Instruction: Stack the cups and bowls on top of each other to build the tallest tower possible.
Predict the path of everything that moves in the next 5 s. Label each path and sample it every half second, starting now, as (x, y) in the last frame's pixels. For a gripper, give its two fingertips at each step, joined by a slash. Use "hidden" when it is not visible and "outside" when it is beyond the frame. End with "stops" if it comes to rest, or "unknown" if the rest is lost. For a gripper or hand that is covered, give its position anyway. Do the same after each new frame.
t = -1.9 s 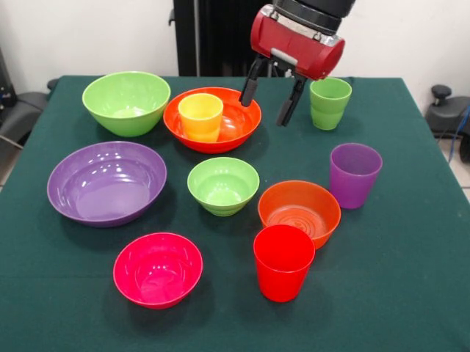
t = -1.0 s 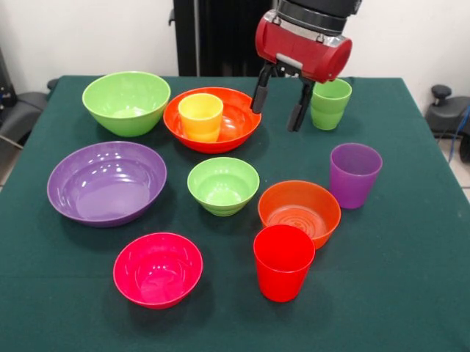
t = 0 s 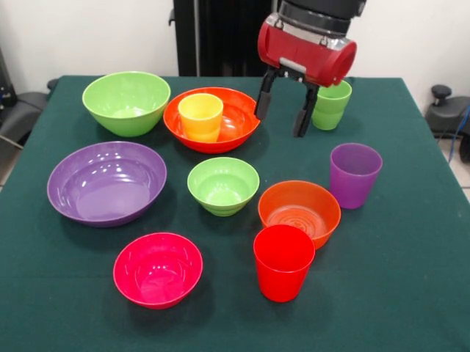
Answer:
gripper: (292, 133)/(264, 120) (287, 176)/(261, 160) (276, 204)/(252, 186) (269, 211)/(245, 193) (285, 199)/(262, 181) (318, 184)/(292, 167) (321, 183)/(295, 167) (321, 179)/(296, 162) (306, 165)/(283, 148) (287, 152)/(265, 135) (283, 129)/(262, 113)

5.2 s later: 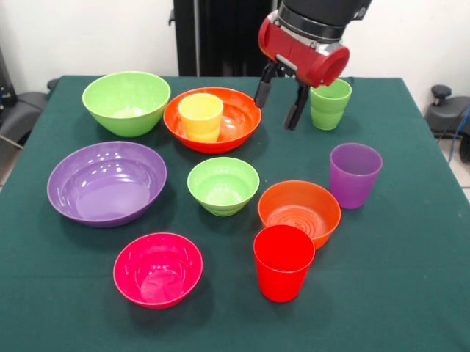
gripper: (283, 125)/(261, 109) (267, 128)/(246, 111) (250, 137)/(231, 119) (253, 137)/(234, 119) (268, 136)/(249, 117) (281, 141)/(261, 122) (279, 163)/(260, 142) (281, 185)/(263, 163) (289, 194)/(270, 172) (288, 195)/(270, 173) (284, 201)/(266, 179)

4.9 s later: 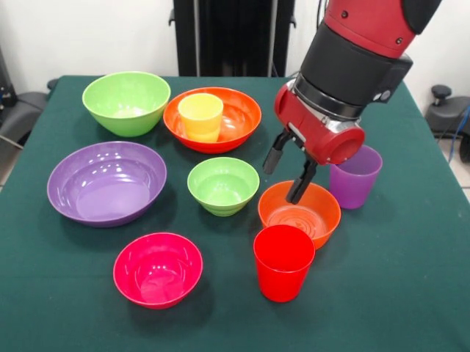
gripper: (286, 198)/(268, 176) (276, 211)/(260, 189) (272, 221)/(256, 199) (279, 225)/(262, 202) (279, 225)/(262, 202) (282, 220)/(265, 198) (308, 173)/(290, 151) (326, 155)/(306, 133) (308, 139)/(292, 117) (289, 120)/(276, 99) (289, 119)/(276, 98)

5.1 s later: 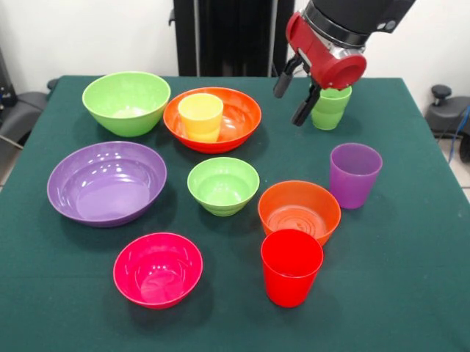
gripper: (292, 121)/(278, 100) (297, 132)/(281, 111) (288, 143)/(274, 121) (277, 152)/(264, 130) (279, 173)/(265, 151) (292, 193)/(277, 170) (308, 206)/(293, 182) (310, 211)/(295, 187) (308, 211)/(293, 187) (300, 180)/(287, 157) (293, 153)/(281, 131)

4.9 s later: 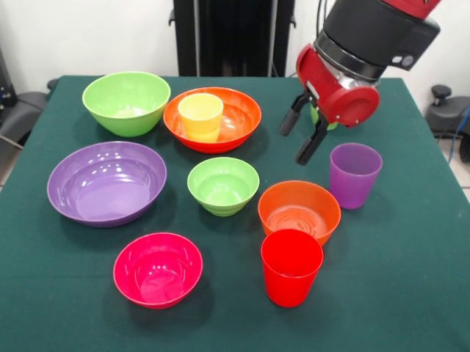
red plastic cup: (292, 267) (292, 267) (292, 267) (292, 267) (292, 267) (292, 267) (292, 267) (292, 267) (289, 272) (285, 276) (285, 276)
gripper: (294, 158)/(282, 136) (293, 154)/(281, 132) (293, 155)/(281, 134) (289, 163)/(276, 143) (286, 175)/(274, 154) (292, 181)/(279, 160) (306, 186)/(293, 165) (302, 213)/(289, 192) (291, 231)/(276, 210) (281, 232)/(268, 211) (277, 228)/(265, 207)

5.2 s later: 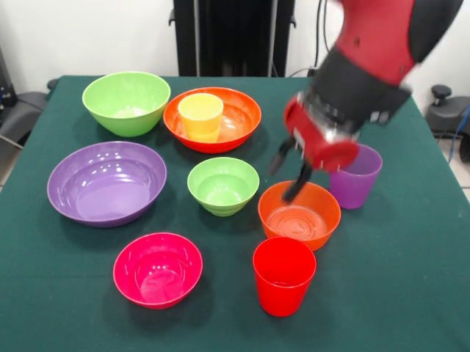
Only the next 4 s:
gripper: (282, 189)/(271, 168) (315, 64)/(307, 42) (327, 58)/(317, 39) (330, 71)/(319, 51) (325, 79)/(314, 60) (316, 90)/(305, 71) (309, 103)/(298, 85) (314, 113)/(302, 96) (308, 123)/(298, 106)

